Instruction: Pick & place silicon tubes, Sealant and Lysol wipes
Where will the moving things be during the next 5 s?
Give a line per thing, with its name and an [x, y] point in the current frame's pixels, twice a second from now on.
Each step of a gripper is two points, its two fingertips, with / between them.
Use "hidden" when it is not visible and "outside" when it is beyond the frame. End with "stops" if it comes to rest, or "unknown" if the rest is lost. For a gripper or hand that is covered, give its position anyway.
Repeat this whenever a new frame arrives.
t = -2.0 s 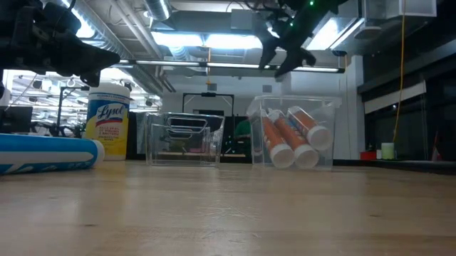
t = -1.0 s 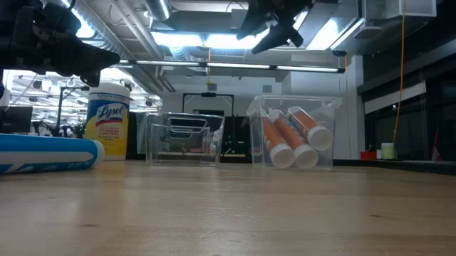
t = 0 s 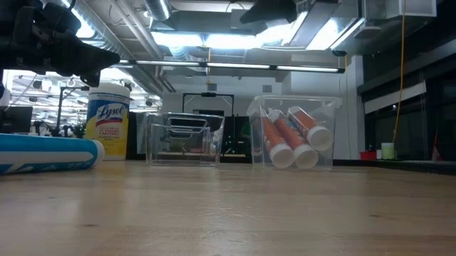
robot's right gripper: [230, 3]/[241, 22] outside/[235, 20] outside/[235, 26] [260, 29]/[260, 52] [292, 56]/[290, 76] [315, 72]/[311, 89] [334, 70]/[329, 78] [339, 47]/[339, 47] [349, 43]/[349, 44] [360, 18]/[360, 18] [365, 17]/[365, 18]

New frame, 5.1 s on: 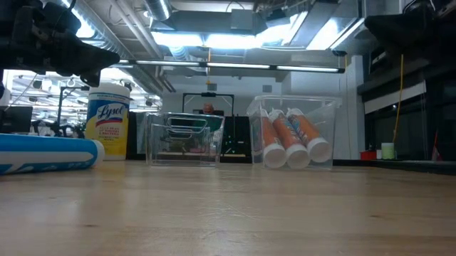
robot's left gripper: [118, 59]/[118, 59] [118, 59]/[118, 59] [118, 59]/[118, 59] [118, 59]/[118, 59] [118, 59]/[118, 59] [118, 59]/[118, 59] [119, 42]/[119, 42] outside outside outside outside
robot's right gripper: [365, 22]/[364, 22] [365, 46]/[365, 46] [367, 61]/[367, 61] [366, 65]/[366, 65] stops

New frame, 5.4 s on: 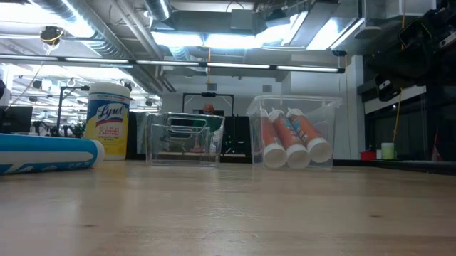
robot's left gripper: outside outside outside outside outside outside [104, 25]/outside [93, 48]/[106, 31] [81, 65]/[96, 60] [69, 77]/[85, 75] [61, 102]/[77, 101]

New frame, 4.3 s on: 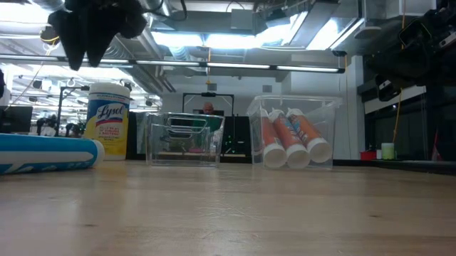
robot's left gripper: [76, 70]/[92, 67] [66, 91]/[82, 89] [51, 119]/[67, 119] [42, 140]/[60, 141] [38, 152]/[57, 153] [48, 152]/[67, 154] [49, 152]/[69, 155] [48, 152]/[70, 155] [48, 158]/[71, 162] [43, 166]/[64, 170] [41, 165]/[61, 169]

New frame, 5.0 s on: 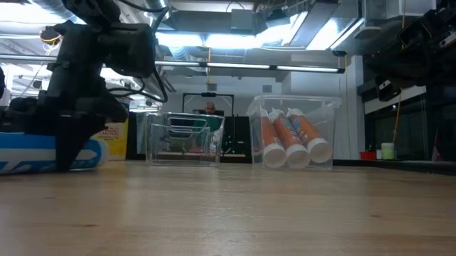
blue and white sealant tube: [47, 153] [51, 126] [71, 75] [128, 25] [170, 4] [186, 11] [186, 40] [186, 74] [177, 102] [172, 109] [167, 117]
robot's left gripper: [41, 165]/[61, 169] [56, 141]/[78, 138] [83, 104]/[104, 92] [155, 50]/[167, 28] [185, 18]/outside [186, 26]/[193, 8] [191, 50]/[201, 37] [185, 78]/[196, 68] [176, 104]/[189, 97] [170, 113]/[184, 108] [167, 121]/[182, 117]

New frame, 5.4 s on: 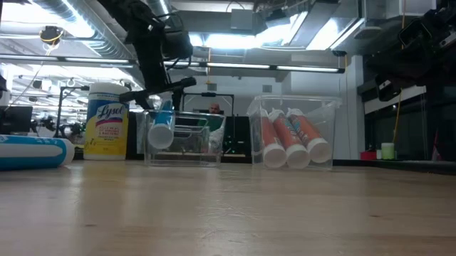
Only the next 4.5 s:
blue and white sealant tube: [163, 123] [161, 128] [159, 133] [160, 140] [175, 153] stops
robot's left gripper: [160, 124]/[176, 121] [153, 126]/[170, 123] [153, 126]/[171, 123] [153, 126]/[171, 123] [157, 126]/[176, 121] [159, 126]/[179, 120] [179, 94]/[196, 82] [181, 51]/[194, 31] [133, 44]/[150, 17] [70, 57]/[90, 39]

